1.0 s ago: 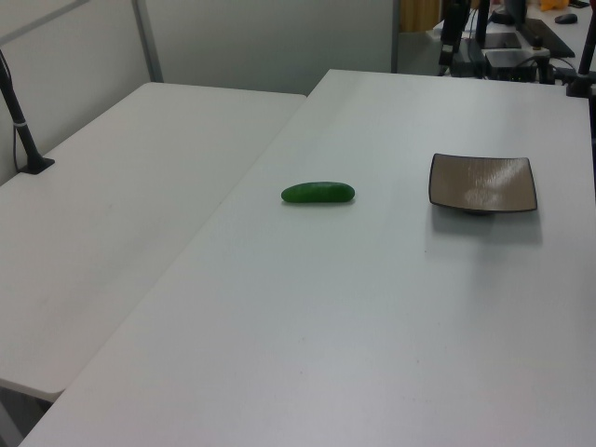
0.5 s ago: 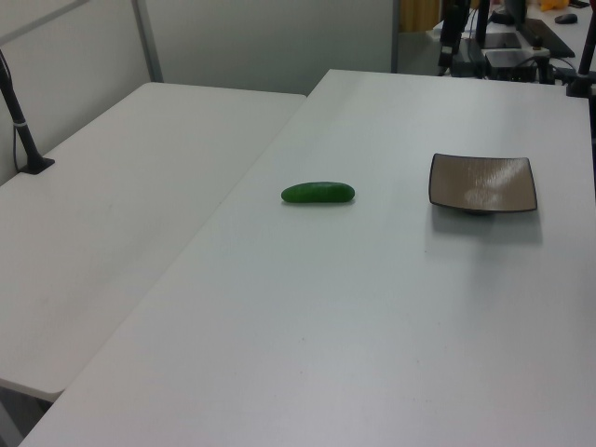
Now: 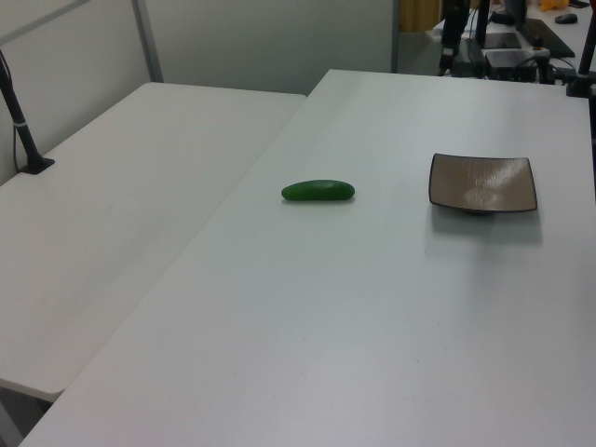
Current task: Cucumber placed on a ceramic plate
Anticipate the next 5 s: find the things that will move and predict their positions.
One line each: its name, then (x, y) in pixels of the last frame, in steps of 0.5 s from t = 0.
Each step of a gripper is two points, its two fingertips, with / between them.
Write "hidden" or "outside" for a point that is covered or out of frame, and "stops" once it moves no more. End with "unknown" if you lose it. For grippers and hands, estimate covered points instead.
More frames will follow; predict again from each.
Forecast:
green cucumber: (319, 191) (319, 193) (319, 191) (319, 190) (319, 191) (319, 191) (318, 191) (317, 189) (315, 149) (362, 102) (427, 91)
gripper: (451, 56)/(444, 68) (443, 72)/(444, 86) (394, 80)/(391, 95) (359, 110)/(350, 127) (337, 146)/(326, 165) (327, 176)/(316, 197) (324, 188)/(317, 203) (322, 190)/(317, 201) (321, 150)/(315, 160) (367, 103)/(361, 112) (430, 93)/(427, 102)

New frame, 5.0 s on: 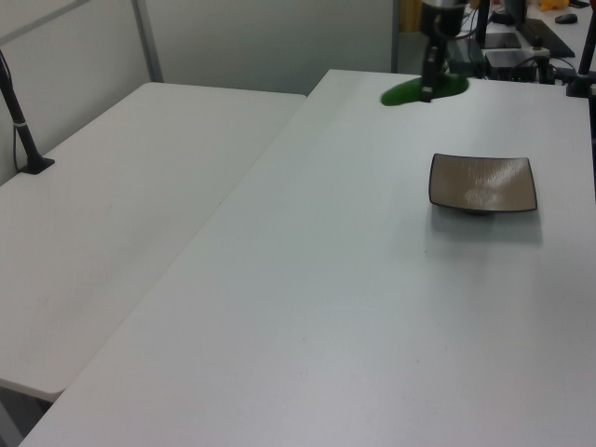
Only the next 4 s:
green cucumber: (425, 89) (476, 129) (483, 162) (489, 176) (491, 180) stops
gripper: (428, 92)/(425, 102) (478, 129)/(478, 139) (484, 163)/(484, 173) (492, 181)/(492, 191) (494, 174)/(494, 190) (490, 120)/(487, 140) (482, 60)/(468, 77) (466, 61)/(451, 76) (434, 63)/(423, 78)

